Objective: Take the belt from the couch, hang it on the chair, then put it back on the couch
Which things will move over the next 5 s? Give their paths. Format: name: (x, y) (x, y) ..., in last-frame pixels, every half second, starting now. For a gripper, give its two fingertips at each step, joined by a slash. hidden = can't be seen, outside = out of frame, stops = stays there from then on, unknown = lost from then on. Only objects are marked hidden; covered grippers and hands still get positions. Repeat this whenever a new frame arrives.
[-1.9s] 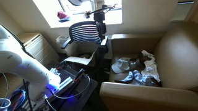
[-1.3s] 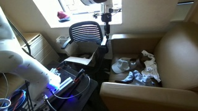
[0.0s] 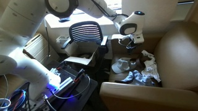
brown leather belt: (134, 68) (134, 68) (134, 68) (134, 68) (134, 68) (134, 68) (134, 68) (134, 68) (140, 59) (144, 45) (142, 32)
gripper: (130, 54)/(134, 49) (134, 63)/(140, 58) (126, 73)/(132, 70) (130, 72)/(136, 68) (126, 70)/(131, 66) (132, 72)/(137, 67) (130, 71)/(132, 69) (130, 69)/(130, 69) (139, 54)/(139, 54) (146, 32)/(146, 32) (147, 17)/(147, 16)

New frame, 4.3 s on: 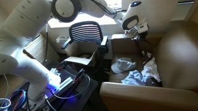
brown leather belt: (145, 51) (143, 38) (140, 28) (125, 15) (112, 8) (109, 6) (109, 6) (109, 7) (108, 8) (107, 11) (102, 17)
gripper: (145, 41)/(145, 41) (147, 21)/(148, 21) (146, 17)/(146, 16) outside outside outside outside outside outside outside outside

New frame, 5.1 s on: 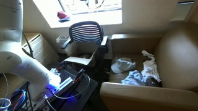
brown leather belt: (100, 19) (100, 24) (100, 29) (102, 34) (107, 23) (100, 22) (92, 25) (97, 33) (99, 38) (97, 37) (93, 34)
gripper: (98, 1)/(98, 1) (91, 15)/(91, 14) (93, 18)/(93, 17) (98, 24)/(98, 24) (103, 11)/(103, 11) outside (80, 7)/(79, 6) (92, 21)/(91, 21) (98, 31)/(98, 31) (97, 36)/(97, 34) (100, 28)/(99, 23)

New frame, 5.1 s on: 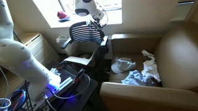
gripper: (101, 27)/(100, 21) (101, 25)/(100, 20) (103, 10)/(105, 3) (105, 9)/outside (105, 9)/outside (98, 19)/(100, 10) (90, 30)/(91, 23) (83, 30)/(81, 23) (81, 33)/(78, 27) (82, 34)/(77, 30) (86, 31)/(80, 29)

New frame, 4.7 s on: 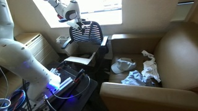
brown leather belt: (91, 32) (91, 32) (91, 32) (91, 32) (91, 32) (91, 32) (89, 32) (87, 31) (74, 21) (79, 11) (98, 5)
gripper: (83, 34)/(78, 31) (86, 30)/(80, 28) (91, 25)/(85, 25) (91, 27)/(85, 26) (92, 26)/(85, 26) (93, 26)/(88, 27) (91, 27)/(89, 27) (85, 25)/(85, 25) (71, 7)/(71, 7) outside outside

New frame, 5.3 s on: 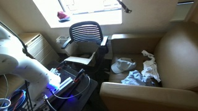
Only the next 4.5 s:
brown leather belt: (119, 1) (116, 6) (121, 9) (137, 8) (131, 14) (147, 29) (141, 34) (143, 48) (144, 62) (145, 73)
gripper: outside outside outside outside outside (155, 7)/(154, 7) (158, 17)/(157, 17) (156, 47)/(155, 47) (137, 51)/(137, 51) (138, 51)/(135, 49)

